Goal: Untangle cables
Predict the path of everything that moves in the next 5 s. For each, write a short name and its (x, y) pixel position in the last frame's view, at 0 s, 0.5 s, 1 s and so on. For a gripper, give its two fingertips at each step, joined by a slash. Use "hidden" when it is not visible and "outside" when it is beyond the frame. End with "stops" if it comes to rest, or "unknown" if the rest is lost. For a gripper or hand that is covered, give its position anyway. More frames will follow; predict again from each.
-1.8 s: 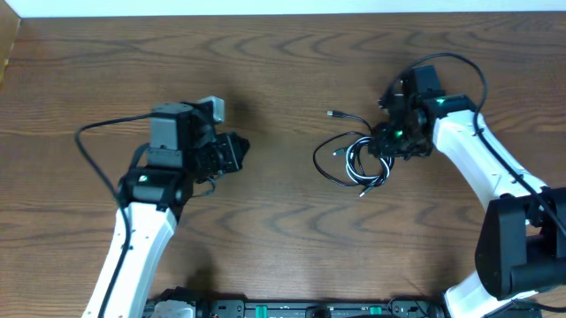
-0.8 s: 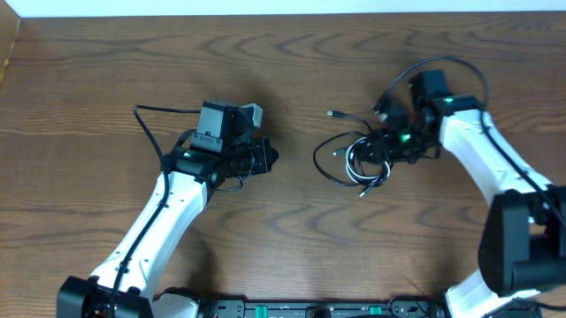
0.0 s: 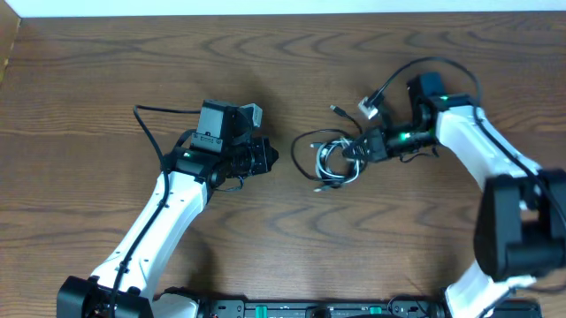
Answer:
white cable: (336, 163) (341, 158) (343, 161) (346, 164) (347, 167) (343, 164) (346, 158) (350, 159) (344, 161) stops
thin black cable: (325, 159) (322, 158) (323, 158) (323, 159) (323, 159) (321, 156) (328, 148) (330, 157) (340, 168) stops
robot's left gripper: (275, 155)/(277, 155) (272, 156)/(280, 154) (272, 156)/(280, 154) (272, 156)/(280, 154) (272, 156)/(280, 154) (272, 156)/(280, 154) (272, 156)/(280, 154) (296, 145)/(318, 145) (310, 113)/(332, 116) (295, 142)/(319, 140) (303, 154)/(324, 153)
robot's right gripper: (344, 152)/(344, 152) (360, 134)/(360, 134) (411, 171)/(431, 175) (371, 134)/(386, 134) (344, 150)/(350, 149) (344, 152)/(346, 152) (340, 130)/(340, 130) (331, 133)/(331, 133) (330, 132)/(330, 132) (358, 128)/(366, 129) (367, 131)/(376, 132)

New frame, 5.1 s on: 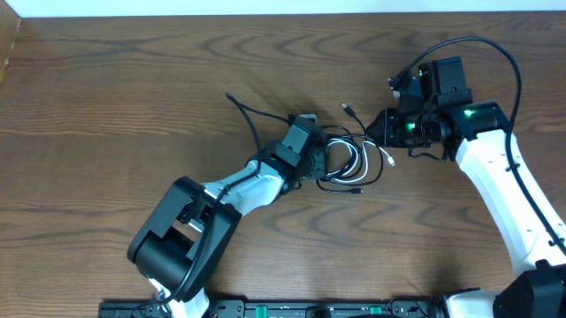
white cable: (346, 161) (343, 165) (316, 156) (298, 148) (339, 151) (339, 151) (327, 148) (315, 145) (302, 141) (288, 146) (289, 151)
black cable with large USB plug: (341, 155) (339, 158) (309, 146) (296, 140) (335, 141) (338, 141) (324, 137) (311, 133) (297, 128) (288, 129) (289, 132)
thin black cable: (345, 169) (341, 172) (308, 158) (294, 151) (340, 146) (341, 146) (328, 143) (314, 140) (300, 138) (289, 141) (292, 146)
robot's left gripper: (307, 155)/(327, 156) (316, 152)/(318, 152) (306, 132)/(307, 132) (302, 118)/(304, 117) (235, 100)/(236, 99) (268, 134)/(285, 128) (305, 144)/(323, 139) (298, 132)/(299, 132) (297, 108)/(299, 108) (302, 98)/(303, 98) (297, 100)/(298, 100)
robot's right gripper: (368, 131)/(376, 132) (368, 134)/(374, 135) (336, 135)/(342, 134) (306, 146)/(317, 145) (372, 151)/(386, 155) (371, 149)/(389, 152) (370, 150)/(389, 154) (370, 148)/(386, 151) (333, 119)/(350, 117) (306, 140)/(326, 139) (315, 122)/(336, 123)

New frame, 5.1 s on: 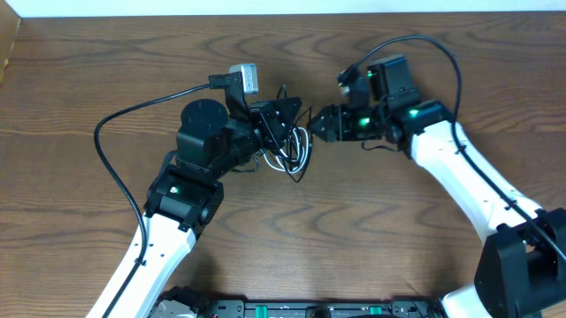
white cable: (290, 152) (315, 147) (340, 142) (345, 141) (342, 139) (336, 136) (334, 137) (336, 143) (328, 145) (317, 147) (312, 155)
black cable with large USB plug: (290, 133) (313, 132) (337, 131) (341, 131) (335, 130) (326, 128) (322, 130) (320, 133) (310, 139) (298, 146) (293, 151)
thin black cable: (294, 147) (317, 143) (340, 139) (345, 138) (338, 137) (328, 135) (322, 139) (320, 141) (309, 147) (297, 153) (291, 159)
robot's left gripper: (297, 100)/(298, 100) (294, 93)/(295, 93) (237, 95)/(238, 94) (285, 130)/(287, 130) (297, 134)/(298, 134) (315, 144)/(316, 144) (319, 162)/(326, 164) (323, 142)/(336, 150) (323, 148)/(325, 149) (306, 143)/(308, 143) (304, 145)/(306, 145)
robot's right gripper: (307, 127)/(327, 127) (307, 153)/(326, 156) (367, 151)/(375, 153) (361, 147)/(373, 150) (356, 148)/(356, 148) (341, 126)/(341, 126) (332, 127)/(332, 127) (330, 127)/(330, 127) (345, 133)/(345, 133) (326, 120)/(343, 123) (301, 134)/(311, 136)

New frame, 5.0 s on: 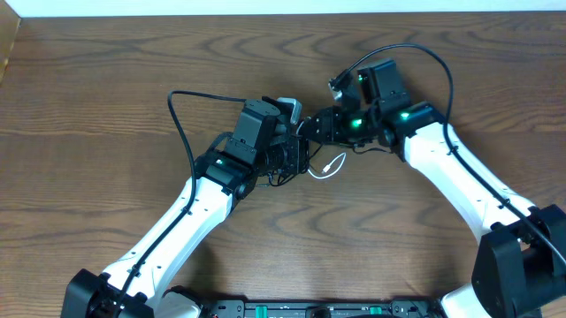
white cable: (313, 153) (298, 164) (288, 150) (279, 148) (290, 145) (301, 143) (306, 138) (319, 143) (338, 157) (336, 159) (335, 160)
black cable with large USB plug: (293, 151) (289, 154) (281, 151) (278, 149) (284, 149) (289, 149) (298, 150) (295, 153) (284, 159) (287, 196) (288, 196)
thin black cable: (291, 159) (287, 161) (280, 158) (283, 154) (298, 152) (313, 151) (335, 154) (336, 160) (321, 165) (314, 168) (314, 168)
robot's left gripper: (304, 145)/(306, 145) (299, 138)/(301, 138) (290, 135)/(291, 135) (279, 120)/(280, 120) (282, 117)/(283, 116) (254, 112)/(256, 112) (235, 101)/(236, 100) (237, 93)/(238, 93) (237, 112)/(245, 108) (251, 141)/(262, 136) (253, 154)/(264, 148)
robot's right gripper: (301, 133)/(313, 135) (334, 148)/(334, 148) (299, 132)/(313, 133) (290, 133)/(303, 133) (293, 139)/(303, 140) (335, 152)/(335, 152) (365, 154)/(376, 159) (371, 156)/(385, 161) (388, 152)/(400, 157) (348, 143)/(363, 144) (310, 164)/(322, 157)

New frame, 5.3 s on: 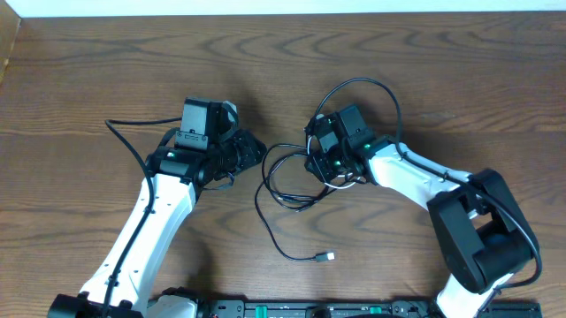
white cable: (333, 162) (343, 152) (352, 143) (338, 162) (323, 184) (322, 188) (322, 188) (321, 189) (320, 178) (340, 118) (409, 92)
black cable with large USB plug: (288, 196) (293, 194) (297, 191) (298, 191) (298, 191) (298, 191) (298, 191) (298, 191) (298, 186) (297, 168) (297, 167)
robot's left gripper: (253, 154)/(264, 148) (253, 154)/(264, 148) (252, 154)/(265, 148) (252, 154)/(265, 148) (252, 154)/(265, 149) (252, 151)/(266, 147) (233, 154)/(246, 148) (231, 155)/(247, 149) stops
robot's right gripper: (306, 166)/(317, 160) (317, 167)/(317, 167) (374, 107)/(374, 107) (513, 42)/(513, 42) outside (399, 82)/(413, 83) (331, 156)/(342, 153) (328, 166)/(338, 163) (327, 160)/(327, 160) (362, 93)/(362, 93) (466, 40)/(466, 40)

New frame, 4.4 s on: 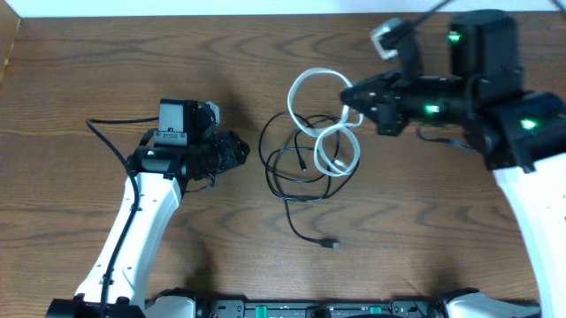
white cable: (326, 123) (395, 97) (464, 71) (517, 53) (518, 55) stops
black cable with large USB plug: (297, 169) (297, 167) (297, 166) (296, 165) (296, 165) (296, 165) (295, 165) (291, 155) (272, 107) (246, 118) (240, 128)
thin black cable: (315, 162) (315, 162) (315, 162) (315, 163) (315, 163) (315, 163) (315, 163) (311, 162) (294, 159) (289, 175) (287, 183)
robot's left gripper: (231, 156)/(248, 148) (231, 157)/(248, 150) (231, 159)/(247, 151) (231, 159)/(247, 152) (232, 158)/(249, 152) (269, 123)/(288, 122) (280, 139)/(295, 140) (284, 117)/(285, 117) (252, 80)/(254, 80) (203, 58)/(204, 58) (202, 76)/(204, 76)
robot's right gripper: (346, 96)/(346, 96) (439, 60)/(439, 60) outside (555, 14)/outside (511, 29)/(545, 53) (426, 57)/(466, 71) (415, 70)/(457, 80) (412, 71)/(454, 79) (380, 78)/(413, 78) (345, 88)/(371, 79) (295, 114)/(311, 91)

